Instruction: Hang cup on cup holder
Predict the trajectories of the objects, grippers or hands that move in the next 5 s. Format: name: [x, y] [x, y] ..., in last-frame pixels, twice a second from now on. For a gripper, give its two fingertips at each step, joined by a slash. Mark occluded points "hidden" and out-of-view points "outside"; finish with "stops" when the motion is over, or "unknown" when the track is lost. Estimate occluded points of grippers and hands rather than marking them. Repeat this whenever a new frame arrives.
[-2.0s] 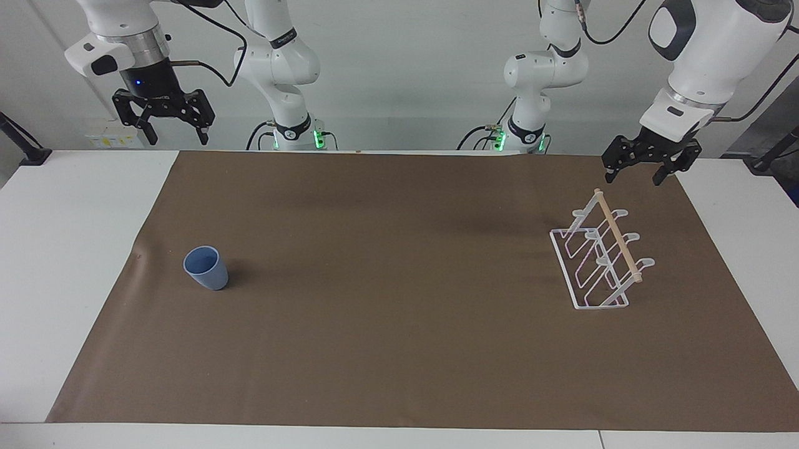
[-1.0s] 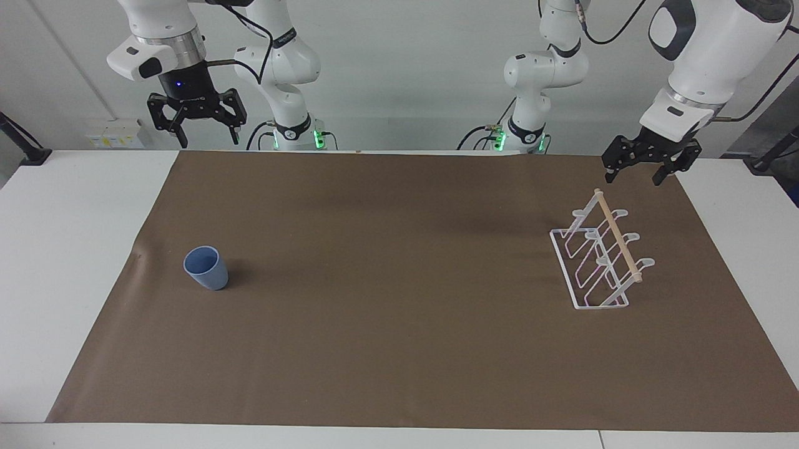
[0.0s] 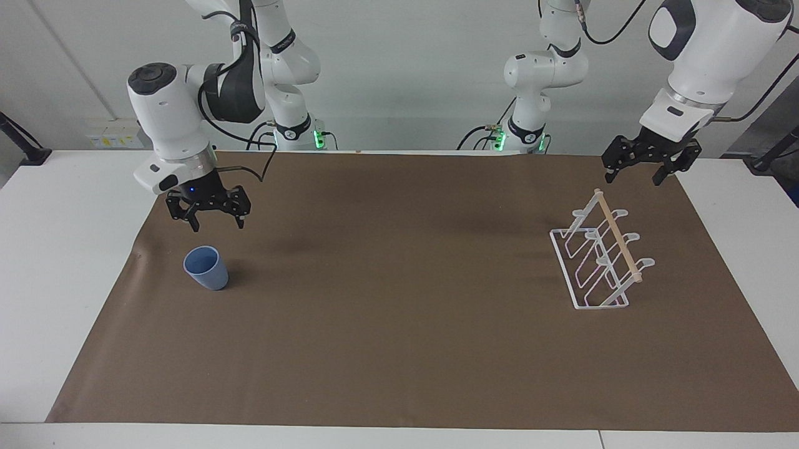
blue plastic cup: [206, 267] [206, 267] [206, 267] [206, 267] [207, 266] [201, 260] [254, 252] [339, 240] [409, 209] [475, 175] [494, 151]
robot's left gripper: [611, 179]/[656, 180] [611, 179]/[656, 180] [611, 179]/[656, 180] [611, 179]/[656, 181] [611, 179]/[656, 181] [612, 178]/[656, 179] [603, 177]/[647, 179] [578, 165]/[611, 159] [559, 161]/[575, 143] [557, 170]/[550, 142] [554, 174]/[541, 147]
robot's right gripper: [199, 229]/[241, 226] [208, 261]/[247, 258] [205, 262]/[242, 259] [210, 263]/[237, 261] [221, 264]/[226, 263] [217, 257]/[219, 257] [261, 247]/[263, 247] [348, 227]/[349, 226] [412, 196]/[413, 195] [478, 159]/[479, 158] [497, 133]/[498, 132]

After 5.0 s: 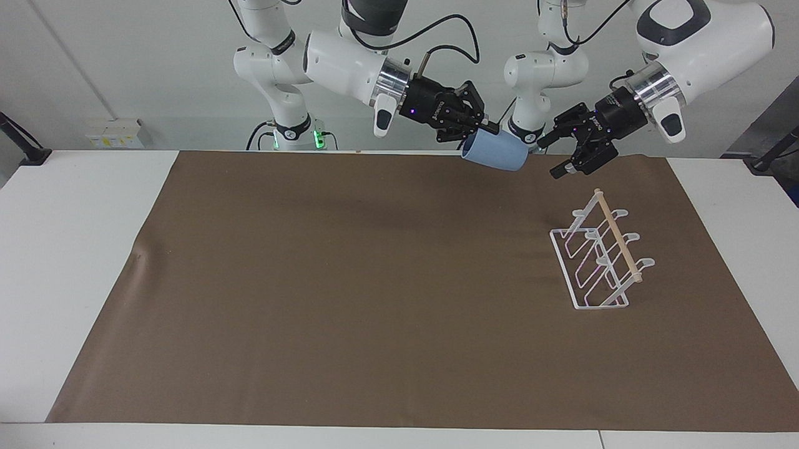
blue plastic cup: [494, 150] [500, 144] [503, 142] [503, 142] [502, 142] [502, 142] [502, 142] [508, 146] [537, 171] [585, 196] [612, 239]
robot's left gripper: [554, 174]/[541, 146] [548, 170]/[536, 142] [553, 169]/[541, 141] [531, 162]/[523, 133] [517, 163]/[511, 134] [515, 159]/[509, 135] [515, 158]/[510, 137] [522, 163]/[517, 141] [552, 184]/[548, 164] [602, 203]/[601, 185] [624, 247]/[634, 228]
robot's right gripper: [498, 133]/[499, 131] [504, 127]/[506, 125] [505, 126]/[506, 125] [505, 126]/[506, 125] [504, 127]/[505, 125] [504, 127]/[505, 126] [504, 127]/[505, 125] [491, 137]/[511, 111] [465, 159]/[492, 128] [409, 185]/[443, 161] [313, 187]/[352, 174]

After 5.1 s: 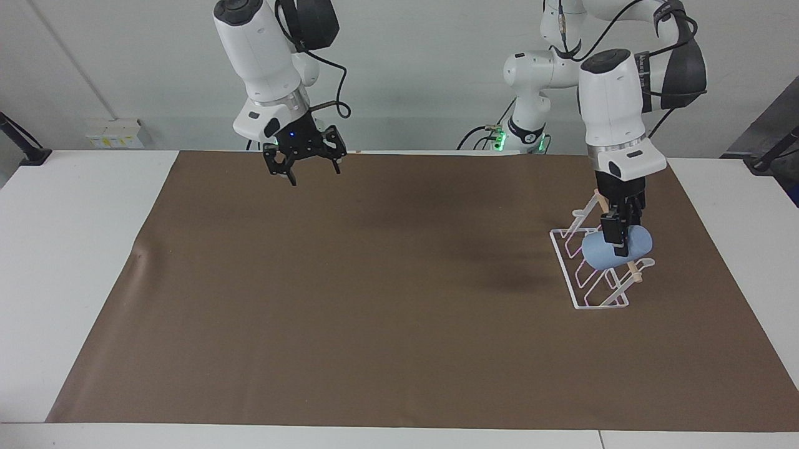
blue plastic cup: [617, 247] [622, 254] [616, 258] [606, 263] [587, 272] stops
robot's left gripper: [625, 254]/[636, 234] [627, 262]/[643, 242] [619, 267]/[636, 247] [611, 270]/[629, 252] [611, 273]/[633, 249] [593, 272]/[616, 251] [550, 256]/[575, 236] [560, 208]/[590, 191] [588, 199]/[629, 190] [603, 179]/[649, 177] [610, 171]/[654, 168]
robot's right gripper: [296, 182]/[336, 172] [228, 152]/[272, 149] [206, 146]/[249, 145] [212, 150]/[254, 149] [207, 148]/[249, 148] stops

